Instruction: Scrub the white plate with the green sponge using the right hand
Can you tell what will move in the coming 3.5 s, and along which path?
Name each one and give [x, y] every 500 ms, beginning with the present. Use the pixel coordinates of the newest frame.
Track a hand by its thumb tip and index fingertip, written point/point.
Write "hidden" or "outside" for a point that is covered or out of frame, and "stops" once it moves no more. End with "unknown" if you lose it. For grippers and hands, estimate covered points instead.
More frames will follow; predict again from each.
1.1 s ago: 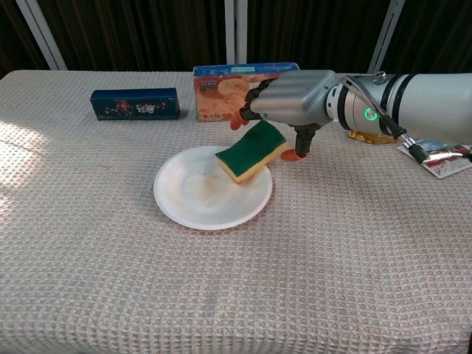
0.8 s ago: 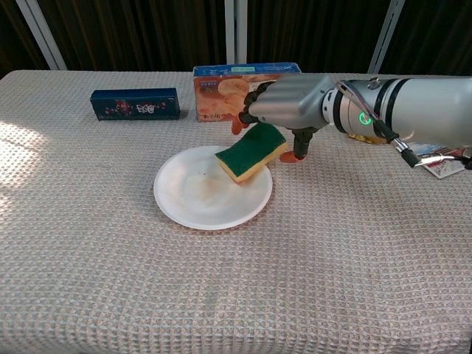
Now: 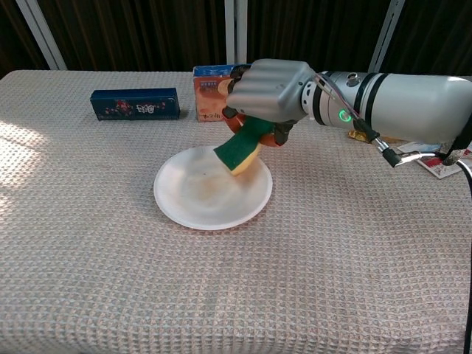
green and yellow sponge: [246, 143] [221, 168] [223, 150] [211, 176] [221, 152] [233, 167] [234, 167] [249, 160]
five-fingered robot hand: [263, 139]/[238, 130] [237, 157]/[211, 151] [239, 141]/[215, 134] [227, 167]/[203, 159] [237, 145]/[213, 136] [249, 160]/[225, 152] [250, 160]/[226, 152] [265, 156]/[241, 146]

